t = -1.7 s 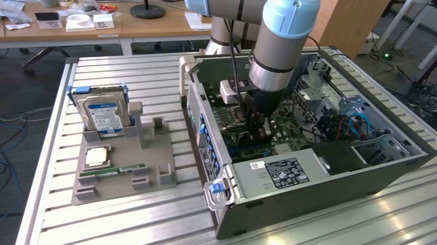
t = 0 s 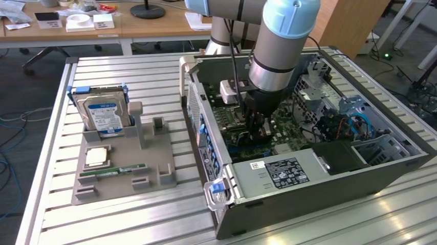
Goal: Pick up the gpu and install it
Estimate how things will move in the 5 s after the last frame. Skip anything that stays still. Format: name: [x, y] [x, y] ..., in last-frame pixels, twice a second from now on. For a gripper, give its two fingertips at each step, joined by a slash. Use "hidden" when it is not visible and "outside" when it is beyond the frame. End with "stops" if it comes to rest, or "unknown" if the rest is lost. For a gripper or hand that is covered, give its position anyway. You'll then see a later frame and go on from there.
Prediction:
gripper: [247, 137]/[249, 142] [247, 137]/[249, 142] [247, 137]/[249, 142] [247, 137]/[249, 142] [246, 136]/[249, 143] [245, 133]/[250, 145] [246, 132]/[251, 144] [247, 129]/[252, 141] [248, 125]/[253, 137] [249, 120]/[255, 131] [251, 114]/[257, 125]

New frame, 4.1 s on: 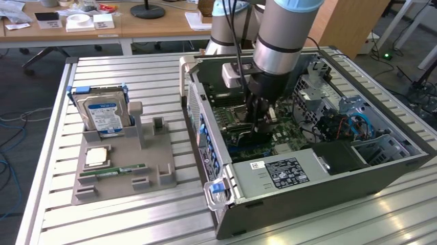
gripper: [248, 124]/[253, 136] [250, 118]/[255, 130] [251, 112]/[257, 124] [253, 107]/[259, 119] [254, 104]/[260, 116] [254, 103]/[260, 115] [254, 103]/[260, 115] [254, 103]/[260, 115] [255, 107]/[258, 112] stops

